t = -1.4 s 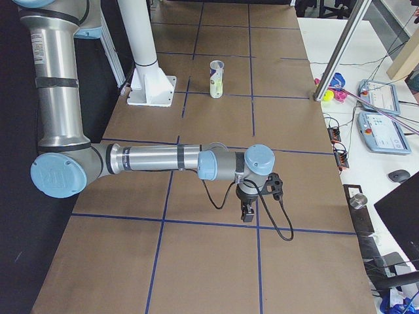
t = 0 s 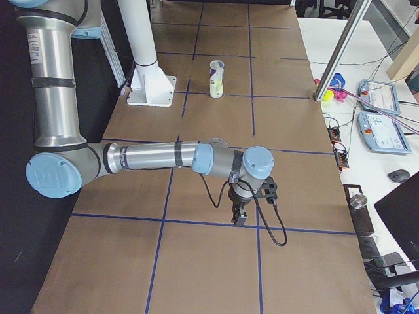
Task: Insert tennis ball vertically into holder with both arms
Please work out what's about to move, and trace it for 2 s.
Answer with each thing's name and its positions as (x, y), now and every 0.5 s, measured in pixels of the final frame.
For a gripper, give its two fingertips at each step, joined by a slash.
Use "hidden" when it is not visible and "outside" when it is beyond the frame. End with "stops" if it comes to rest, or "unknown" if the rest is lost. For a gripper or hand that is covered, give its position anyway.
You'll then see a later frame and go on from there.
robot's right gripper: (229, 197)/(233, 221) (222, 196)/(225, 218) stops

